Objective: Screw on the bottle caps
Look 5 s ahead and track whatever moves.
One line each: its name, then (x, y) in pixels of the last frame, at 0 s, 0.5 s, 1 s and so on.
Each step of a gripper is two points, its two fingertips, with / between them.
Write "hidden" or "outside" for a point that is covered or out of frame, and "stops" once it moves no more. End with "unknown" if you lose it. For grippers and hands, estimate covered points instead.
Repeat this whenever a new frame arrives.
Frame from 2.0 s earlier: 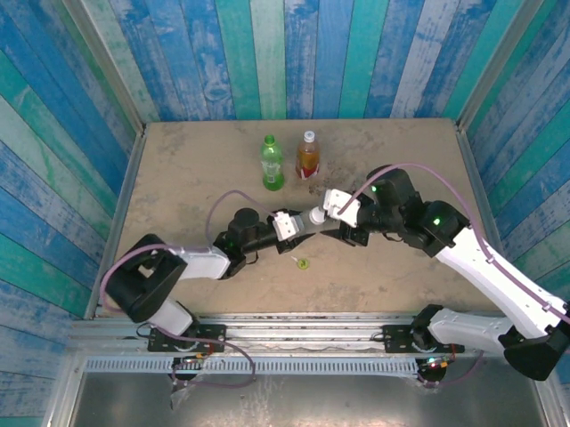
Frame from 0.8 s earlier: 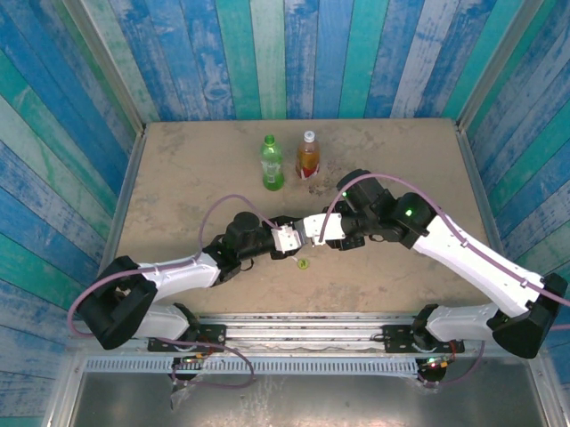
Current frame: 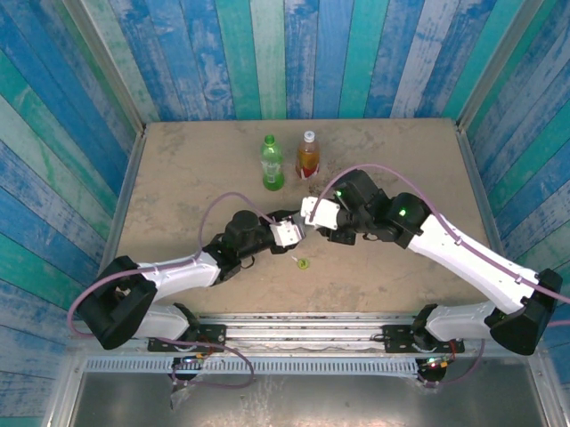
robot's right gripper: (319, 227)/(321, 213) (311, 218)/(325, 210) (323, 236)/(326, 212) (321, 232)/(319, 215) (321, 232)/(319, 215) (319, 231)/(320, 216) (315, 229)/(323, 219) (315, 228)/(325, 221) (323, 219)/(340, 197) (307, 222)/(317, 201) (302, 215)/(307, 202)

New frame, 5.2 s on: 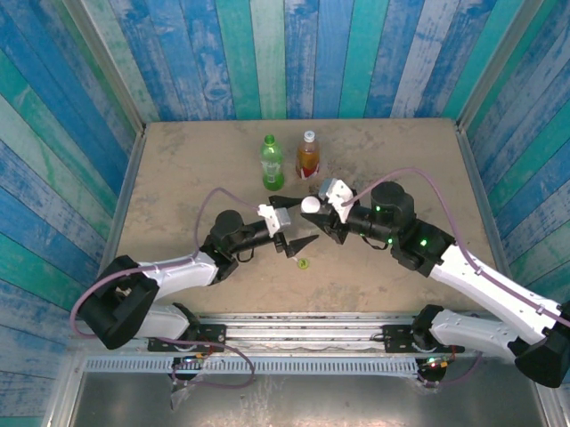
clear plastic bottle: (305, 219) (322, 189) (339, 159) (349, 141) stops
white bottle cap: (310, 205) (327, 171) (343, 137) (353, 116) stops
green plastic bottle: (272, 165) (272, 165) (272, 165) (272, 165) (272, 165) (272, 165) (272, 165) (272, 165) (272, 165) (272, 170) (278, 204)
robot's left gripper: (304, 202)/(317, 235) (273, 205)/(296, 227) (261, 202)/(287, 218) (256, 200)/(282, 215) (253, 183)/(280, 196) (257, 153)/(285, 164) (258, 148)/(285, 155) (256, 150)/(284, 156) (265, 152)/(282, 157) (266, 158)/(282, 164) (271, 190)/(285, 202)
robot's right gripper: (303, 212)/(310, 199) (344, 168)/(356, 162) (351, 131)/(363, 128) (346, 119)/(357, 116) (342, 118)/(365, 111) (351, 125)/(378, 114) (344, 143)/(369, 130) (343, 149)/(368, 136) (343, 152)/(367, 139) (342, 162)/(366, 149) (323, 203)/(344, 187)

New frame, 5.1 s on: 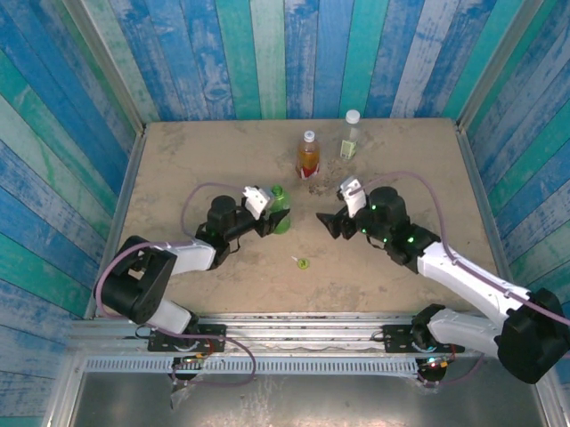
green plastic bottle: (279, 211) (288, 215) (295, 218) (295, 217) stops
robot's left gripper: (276, 197)/(288, 210) (294, 209)/(301, 226) (296, 204)/(304, 221) (294, 200)/(306, 223) (293, 200)/(305, 221) (296, 199)/(306, 218) stops
robot's right gripper: (318, 214)/(339, 196) (310, 256)/(328, 236) (307, 264)/(325, 244) (310, 264)/(329, 244) (310, 262)/(331, 244) (309, 263)/(329, 244) (308, 264)/(328, 245) (308, 268)/(324, 253) (303, 270)/(315, 257) (298, 268)/(308, 257) (299, 267)/(305, 260)

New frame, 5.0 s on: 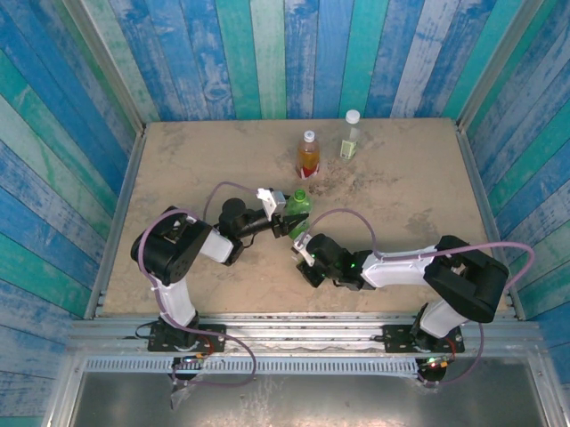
robot's right gripper: (299, 267)/(305, 260) (297, 267)/(305, 259) (298, 267)/(304, 260) (301, 259)/(307, 253) (298, 228)/(306, 222) (303, 194)/(311, 188) (296, 193)/(303, 187) (295, 194)/(302, 188) (296, 196)/(305, 190) (293, 200)/(310, 188) (301, 185)/(306, 181)

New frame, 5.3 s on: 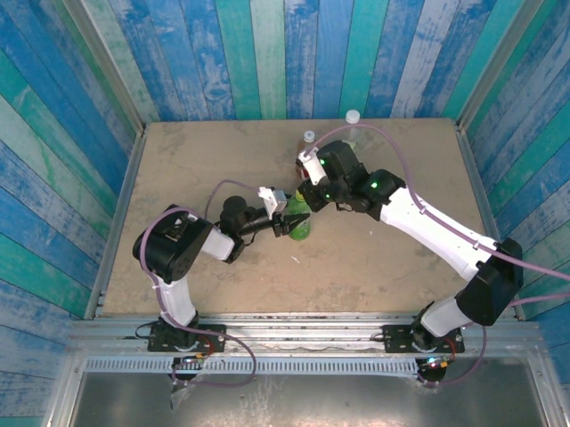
robot's right gripper: (300, 190)/(305, 186) (302, 194)/(307, 190) (301, 196)/(308, 191) (304, 190)/(314, 185) (305, 193)/(310, 190) (307, 195)/(310, 193) (313, 198)/(318, 196) (304, 190)/(307, 189) (313, 204)/(314, 203) (305, 189)/(310, 188) (314, 208)/(316, 208)

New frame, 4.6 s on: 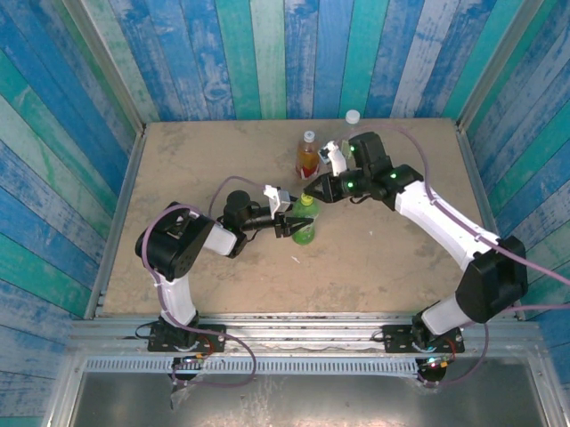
yellow-green bottle cap: (306, 198) (307, 199) (307, 199) (306, 197) hidden hidden hidden hidden (314, 224) hidden hidden
robot's left gripper: (308, 203)/(312, 219) (308, 203)/(312, 219) (308, 203)/(312, 219) (307, 203)/(312, 219) (305, 207)/(312, 226) (304, 214)/(310, 234) (305, 215)/(310, 235) (302, 210)/(309, 229) (304, 213)/(310, 233) (304, 217)/(309, 238) (304, 219)/(309, 240)
robot's right gripper: (305, 191)/(309, 190) (314, 207)/(318, 205) (305, 192)/(308, 191) (315, 205)/(320, 203) (315, 234)/(320, 210) (320, 232)/(320, 213) (316, 228)/(315, 219) (312, 220)/(316, 212) (311, 221)/(325, 207) (321, 240)/(319, 219) (314, 236)/(311, 223)

